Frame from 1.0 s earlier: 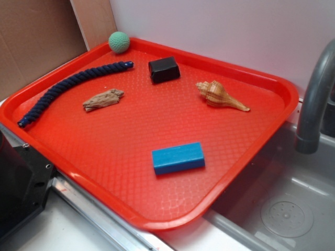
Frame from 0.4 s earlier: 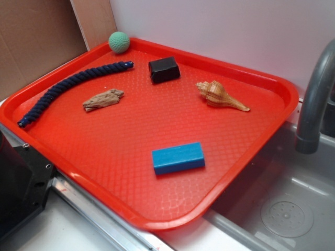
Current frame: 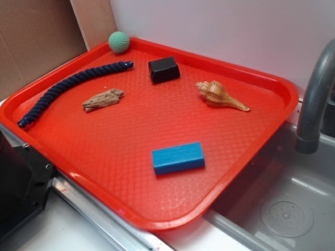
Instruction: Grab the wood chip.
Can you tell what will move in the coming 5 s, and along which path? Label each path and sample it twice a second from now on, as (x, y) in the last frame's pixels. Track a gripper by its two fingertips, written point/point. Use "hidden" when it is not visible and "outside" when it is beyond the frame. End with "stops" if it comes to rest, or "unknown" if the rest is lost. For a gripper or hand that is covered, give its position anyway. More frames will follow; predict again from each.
brown wood chip: (103, 99) (103, 99) (103, 99) (103, 99) (103, 98) (96, 99) (91, 95) (84, 72) (51, 2) hidden hidden
black gripper: outside outside (89, 56)/(80, 38) (95, 95)/(85, 77) (113, 102)/(103, 85) (103, 110)/(93, 92) (98, 110)/(87, 93) (97, 99)/(86, 86) outside outside outside

